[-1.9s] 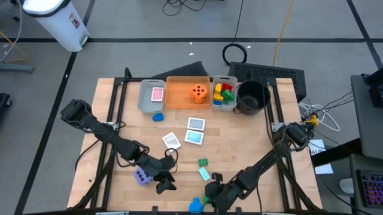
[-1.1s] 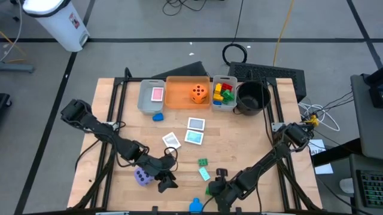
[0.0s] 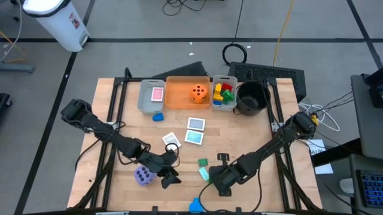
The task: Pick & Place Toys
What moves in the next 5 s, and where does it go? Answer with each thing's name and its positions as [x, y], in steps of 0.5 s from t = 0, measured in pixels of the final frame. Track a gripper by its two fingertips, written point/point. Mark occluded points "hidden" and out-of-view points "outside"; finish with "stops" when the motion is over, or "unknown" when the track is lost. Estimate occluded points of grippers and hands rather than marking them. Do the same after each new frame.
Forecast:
green toy block: [213, 180] hidden hidden hidden hidden [212, 116] [207, 113] [201, 109] [197, 109] stops
robot's left gripper: [179, 176]/[181, 183] [179, 175]/[182, 182] [180, 174]/[182, 181] [181, 172]/[184, 179] [183, 168]/[186, 174] [203, 141]/[203, 148] [203, 119]/[202, 126] [201, 105]/[200, 112] [201, 109]/[198, 116] stops
robot's right gripper: [215, 176]/[215, 176] [218, 180]/[218, 175] [220, 179]/[220, 173] [220, 175]/[220, 174] [214, 153]/[214, 153] [212, 117]/[212, 117] [203, 107]/[203, 107] [201, 110]/[201, 110] [195, 111]/[195, 111] stops

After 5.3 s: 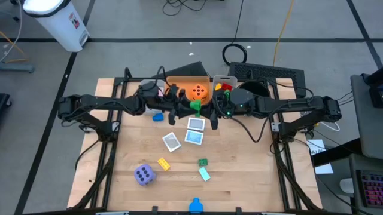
green toy block: [196, 107] [194, 106] [191, 103] [185, 100] [182, 101] [181, 103] [181, 103] [182, 103] [184, 100] [193, 84] [208, 70]
robot's left gripper: [200, 109]/[198, 113] [199, 107]/[197, 111] [197, 104]/[195, 108] [188, 100]/[188, 106] [182, 99]/[183, 106] [181, 101]/[181, 108] [182, 101]/[182, 108] [183, 101]/[183, 108] [183, 100]/[183, 107] [172, 82]/[174, 92] [167, 78]/[169, 87]
robot's right gripper: [195, 110]/[195, 108] [195, 109]/[197, 104] [202, 105]/[203, 99] [201, 101]/[202, 99] [191, 103]/[192, 103] [183, 104]/[184, 104] [183, 102]/[184, 103] [184, 102]/[184, 102] [184, 101]/[184, 101] [191, 83]/[191, 83] [206, 69]/[206, 69]

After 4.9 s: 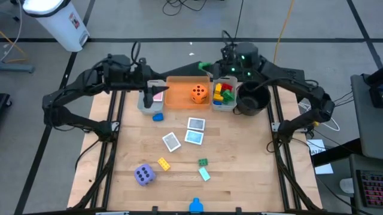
green toy block: [205, 66] [219, 87] [223, 96] [224, 95] [225, 95] hidden [225, 94] stops
robot's left gripper: [167, 77]/[169, 87] [170, 80]/[172, 89] [169, 78]/[171, 87] [169, 78]/[171, 87] [168, 76]/[171, 84] [155, 95]/[157, 103] [155, 125]/[157, 132] [158, 131]/[159, 139] [163, 127]/[161, 137] [171, 132]/[164, 147] [176, 134]/[166, 145]
robot's right gripper: [203, 68]/[203, 68] [217, 85]/[217, 85] [221, 96]/[221, 96] [224, 101]/[225, 100] [216, 89]/[220, 86] [205, 77]/[207, 74] [194, 127]/[196, 123] [197, 137]/[199, 133] [206, 152]/[208, 147] [209, 158]/[210, 152] [208, 156]/[210, 151]

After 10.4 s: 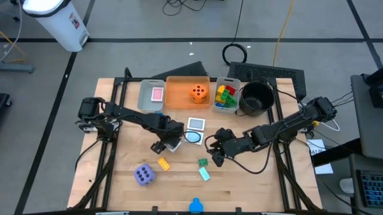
white-bordered gray card: [172, 143] [180, 132] [186, 123] [187, 123] [188, 123] [188, 122] [185, 120] [187, 112] [191, 118] stops
robot's left gripper: [172, 137]/[166, 147] [178, 128]/[173, 139] [184, 112]/[180, 126] [183, 112]/[180, 127] [186, 114]/[183, 129] [186, 112]/[182, 126] [177, 103]/[175, 121] [156, 88]/[162, 102] [176, 88]/[176, 96] [188, 103]/[185, 107] [188, 112]/[184, 117]
robot's right gripper: [207, 151]/[210, 146] [200, 145]/[203, 141] [193, 129]/[196, 128] [191, 123]/[194, 123] [190, 120]/[193, 120] [191, 121]/[192, 121] [191, 120]/[191, 120] [194, 111]/[195, 111] [200, 117]/[200, 116] [202, 126]/[202, 125] [201, 119]/[201, 118]

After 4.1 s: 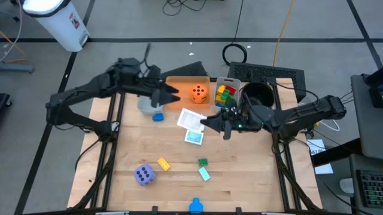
white-bordered gray card: [191, 120] [192, 120] [192, 118] [192, 116] [191, 115] [190, 113] [185, 110] [170, 103] [154, 96] [149, 95] [150, 87]
robot's left gripper: [179, 91]/[180, 98] [188, 106]/[185, 110] [188, 113]/[184, 118] [187, 115]/[185, 118] [186, 116]/[186, 117] [186, 117]/[185, 118] [180, 106]/[179, 107] [158, 91]/[158, 92] [148, 94]/[149, 95] [145, 94]/[146, 96] [146, 87]/[147, 90]
robot's right gripper: [201, 120]/[201, 119] [202, 125]/[202, 124] [201, 118]/[201, 117] [201, 116]/[201, 115] [201, 116]/[201, 115] [202, 112]/[202, 109] [216, 92]/[215, 88] [212, 99]/[213, 95] [202, 105]/[205, 101] stops

